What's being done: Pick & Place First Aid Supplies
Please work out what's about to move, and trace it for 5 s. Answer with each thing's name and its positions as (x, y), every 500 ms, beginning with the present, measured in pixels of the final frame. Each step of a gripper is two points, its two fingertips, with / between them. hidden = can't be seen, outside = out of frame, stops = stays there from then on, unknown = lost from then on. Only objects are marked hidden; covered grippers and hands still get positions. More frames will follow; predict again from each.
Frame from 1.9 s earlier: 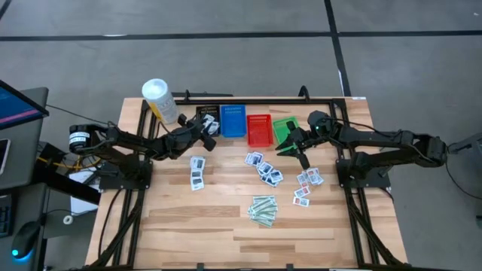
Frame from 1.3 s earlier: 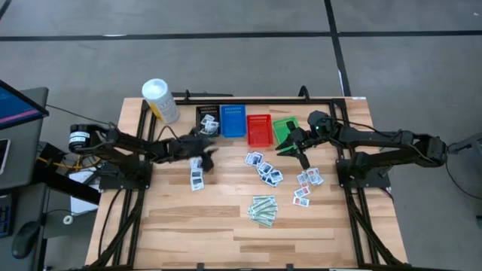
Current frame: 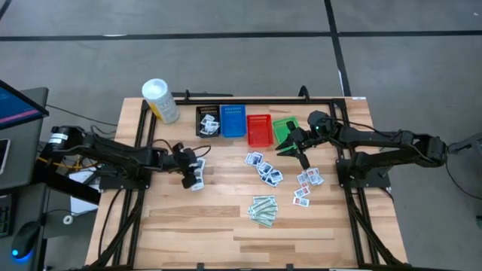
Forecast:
black-and-white sachet: (199, 163) (199, 163) (199, 163) (201, 163) (207, 155) (200, 123) (203, 115) (207, 119) (211, 121) stops
robot's left gripper: (197, 162)/(198, 167) (193, 162)/(195, 166) (192, 163)/(194, 166) (197, 165)/(197, 165) (205, 158)/(205, 158) (195, 123)/(196, 123) (200, 118)/(200, 118) (204, 117)/(205, 118) (203, 117)/(206, 118) (212, 127)/(214, 130) (210, 160)/(211, 163)

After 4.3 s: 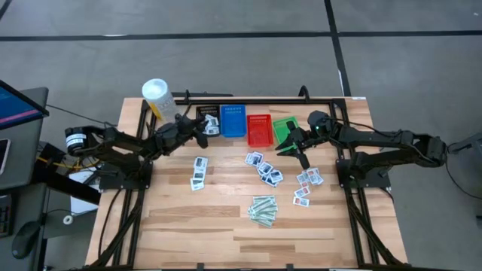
robot's left gripper: (207, 119)/(210, 122) (213, 149)/(214, 153) (204, 161)/(205, 164) (198, 157)/(199, 159) (196, 157)/(197, 160) (198, 157)/(200, 159) (198, 156)/(200, 159) (201, 157)/(202, 160) (201, 157)/(202, 160) (197, 156)/(200, 162) (197, 153)/(201, 160)

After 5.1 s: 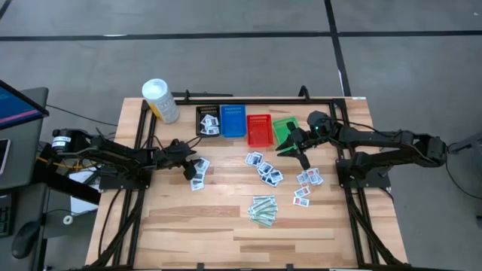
black-and-white sachet: (203, 164) (203, 164) (205, 163) (206, 163) (208, 162) (212, 160) (217, 150) (209, 114) stops
robot's left gripper: (197, 153)/(201, 160) (198, 153)/(202, 160) (200, 154)/(203, 161) (201, 158)/(203, 160) (204, 159)/(204, 159) (211, 154)/(211, 154) (216, 141)/(216, 142) (205, 111)/(205, 111) (203, 108)/(205, 110) (212, 121)/(214, 123) (210, 157)/(210, 161)

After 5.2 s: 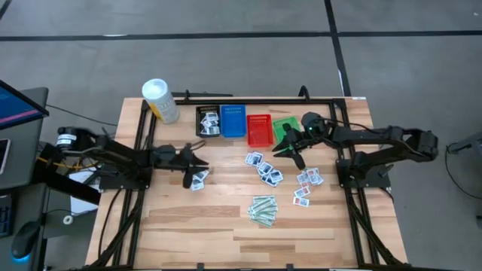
black-and-white sachet: (201, 174) (201, 174) (201, 174) (201, 173) (200, 173) (201, 163) (213, 129) (212, 116) (211, 120) stops
robot's left gripper: (209, 165)/(209, 169) (206, 167)/(206, 170) (205, 169)/(206, 172) (204, 168)/(205, 174) (201, 168)/(202, 172) (208, 160)/(208, 161) (211, 121)/(212, 122) (210, 112)/(211, 113) (210, 115)/(213, 119) (214, 119)/(218, 126) (213, 160)/(215, 169)

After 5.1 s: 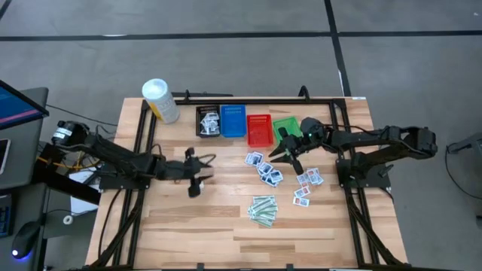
black-and-white sachet: (197, 183) (197, 183) (199, 182) (202, 180) (204, 180) (213, 164) (213, 131) (211, 117) (211, 121) stops
robot's left gripper: (211, 168)/(212, 176) (195, 175)/(197, 183) (191, 175)/(193, 182) (195, 175)/(197, 180) (201, 179)/(201, 179) (212, 167)/(212, 167) (211, 127)/(211, 127) (206, 121)/(206, 121) (203, 118)/(206, 120) (216, 139)/(218, 143) (222, 158)/(223, 163)
robot's right gripper: (270, 162)/(268, 157) (270, 170)/(269, 166) (271, 178)/(269, 173) (270, 178)/(269, 173) (270, 178)/(269, 173) (271, 178)/(269, 173) (269, 176)/(267, 171) (269, 176)/(267, 171) (268, 172)/(266, 167) (269, 171)/(268, 167) (271, 177)/(270, 172)

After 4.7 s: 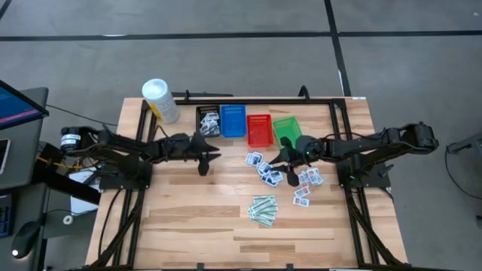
robot's left gripper: (220, 151)/(221, 155) (224, 163)/(224, 168) stops
robot's right gripper: (270, 170)/(269, 165) (276, 181)/(275, 176) (294, 176)/(294, 172) (299, 179)/(299, 175) (300, 193)/(299, 188) (296, 202)/(296, 197) (295, 203)/(295, 198) (295, 201)/(294, 196) stops

